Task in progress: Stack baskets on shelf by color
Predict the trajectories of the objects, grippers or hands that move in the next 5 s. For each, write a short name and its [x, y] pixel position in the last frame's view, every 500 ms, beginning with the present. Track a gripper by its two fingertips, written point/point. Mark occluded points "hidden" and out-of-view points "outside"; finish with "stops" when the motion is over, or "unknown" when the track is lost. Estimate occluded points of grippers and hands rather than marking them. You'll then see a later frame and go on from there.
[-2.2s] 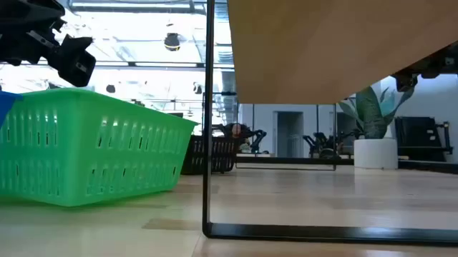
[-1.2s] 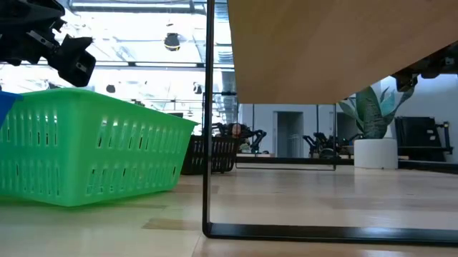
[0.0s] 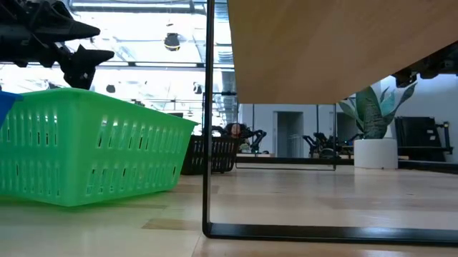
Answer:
robot's left gripper: [113, 54]/[100, 34] [119, 26]/[111, 5] [138, 28]/[145, 15] [141, 57]/[152, 54] [123, 108]/[133, 110] [121, 122]/[129, 124] [127, 124]/[134, 125] [118, 136]/[125, 138] [114, 142]/[117, 143] [116, 140]/[116, 140] [126, 116]/[126, 116]

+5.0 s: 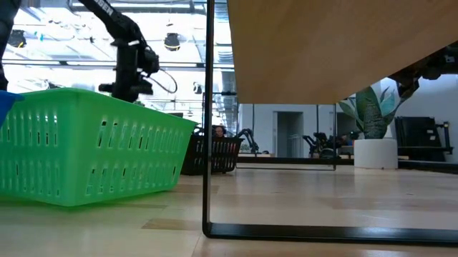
black plastic basket: hidden hidden [201, 52] [220, 56] [239, 60] [251, 63] [252, 64] [254, 65] [255, 66] hidden hidden
robot's left gripper: [126, 116]/[126, 116] [163, 69]/[163, 69] [211, 36]/[211, 36] [229, 50]/[229, 50] [251, 52]/[251, 52] [261, 58]/[261, 58] [258, 44]/[260, 36] [202, 40]/[202, 40] [208, 71]/[208, 71] [235, 62]/[235, 62] [243, 60]/[243, 60]
robot's right gripper: [369, 66]/[366, 73] [369, 66]/[366, 73] [365, 68]/[364, 74] [385, 18]/[382, 25] [389, 22]/[387, 29] [389, 22]/[387, 29] [389, 24]/[387, 30] [390, 25]/[387, 31] [390, 25]/[387, 31] [389, 26]/[387, 33] [376, 17]/[371, 26]

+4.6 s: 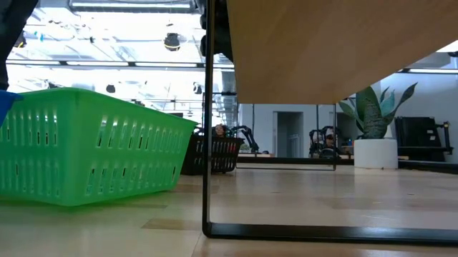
robot's left gripper: [237, 62]/[237, 62] [244, 60]/[244, 60] [246, 59]/[246, 59] [246, 60]/[246, 60] [247, 64]/[247, 64] [247, 68]/[247, 68] [209, 71]/[209, 71] [177, 123]/[185, 124] [183, 122]/[197, 123] [197, 98]/[211, 97] [170, 118]/[187, 118]
robot's right gripper: [388, 30]/[386, 36] [372, 16]/[366, 25] [359, 3]/[350, 15] [345, 40]/[339, 49] [333, 55]/[331, 62] [334, 56]/[331, 62] outside [363, 2]/[357, 12] [364, 6]/[359, 16] [365, 9]/[359, 18] [367, 18]/[362, 27]

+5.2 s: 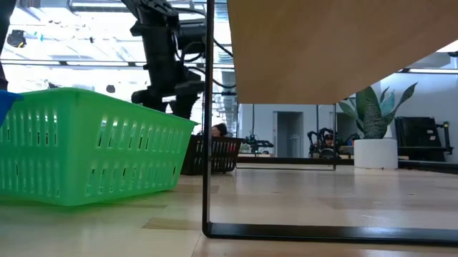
black plastic basket: [205, 155] [205, 155] [205, 155] [206, 155] [205, 146] [186, 103] [181, 55] [225, 1] hidden hidden hidden
robot's left gripper: [167, 133]/[185, 133] [179, 131]/[195, 129] [170, 145]/[183, 142] [167, 146]/[171, 146] [169, 144]/[169, 144] [151, 101]/[151, 101] [156, 43]/[156, 43] [211, 9]/[211, 9] [238, 21]/[238, 21] [239, 23]/[239, 23] [243, 36]/[243, 36]
robot's right gripper: [367, 18]/[362, 28] [368, 21]/[363, 30] [369, 26]/[364, 34] [369, 26]/[365, 35] [369, 26]/[364, 34] [368, 24]/[364, 33] [365, 30]/[363, 39] [363, 35]/[362, 44] [368, 46]/[367, 53] [371, 51]/[370, 58] [371, 51]/[370, 58]

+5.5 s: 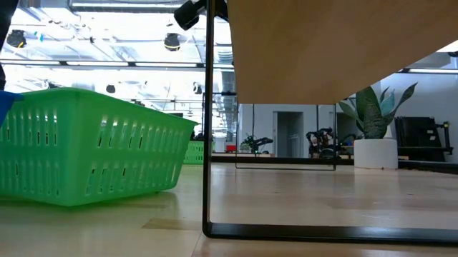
robot's left gripper: [248, 35]/[252, 33] [238, 28]/[253, 16] [204, 36]/[217, 29] [212, 67]/[221, 63] [225, 69]/[232, 66] [232, 66]/[239, 63] [231, 67]/[238, 64] [134, 72]/[141, 74] [97, 122]/[105, 127] [95, 142]/[95, 147] [98, 145]/[98, 145]
robot's right gripper: [372, 52]/[370, 58] [370, 53]/[369, 59] [342, 36]/[343, 41] [322, 52]/[324, 56] [321, 54]/[324, 58] [331, 54]/[334, 57] [336, 45]/[338, 49] [344, 33]/[346, 37] stops

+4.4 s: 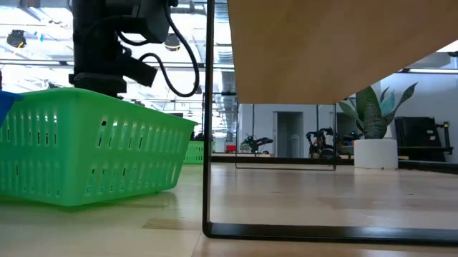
black plastic basket: hidden hidden [129, 121] [179, 55] [218, 1] hidden hidden hidden hidden hidden hidden
robot's left gripper: [98, 134]/[99, 140] [95, 148]/[95, 148] [116, 107]/[116, 107] [152, 48]/[152, 48] outside outside [266, 13]/[266, 13] [271, 33]/[271, 33] [271, 38]/[271, 37] [269, 26]/[273, 21] [271, 25]/[271, 25]
robot's right gripper: [347, 35]/[348, 39] [347, 35]/[348, 39] [347, 35]/[348, 39] [348, 38]/[349, 42] [347, 40]/[348, 43] [349, 62]/[352, 63] [351, 64]/[354, 65] [352, 66]/[355, 67] stops

